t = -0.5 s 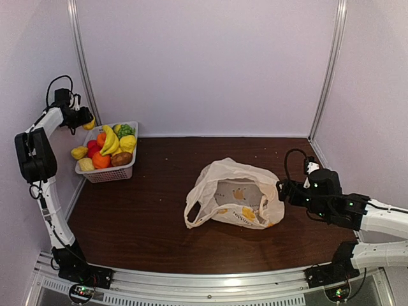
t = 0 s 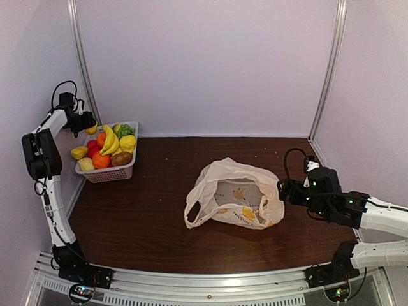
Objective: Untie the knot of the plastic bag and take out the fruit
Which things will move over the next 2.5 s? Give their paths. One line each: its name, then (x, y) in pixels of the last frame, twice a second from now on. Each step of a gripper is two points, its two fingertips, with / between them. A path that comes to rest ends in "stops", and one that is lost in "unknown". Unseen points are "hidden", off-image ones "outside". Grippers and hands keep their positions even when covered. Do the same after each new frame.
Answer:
yellow fruit: (91, 128) (98, 132) stops
robot's left gripper: (86, 127)/(96, 123) (86, 129)/(98, 124) (77, 119)/(91, 114) (63, 138)/(83, 129) (70, 173)/(90, 166) (71, 178)/(91, 173)
robot's right gripper: (278, 183)/(301, 188) (280, 183)/(303, 188) (284, 179)/(307, 182) (300, 171)/(323, 176) (316, 171)/(338, 178) (323, 169)/(344, 176)

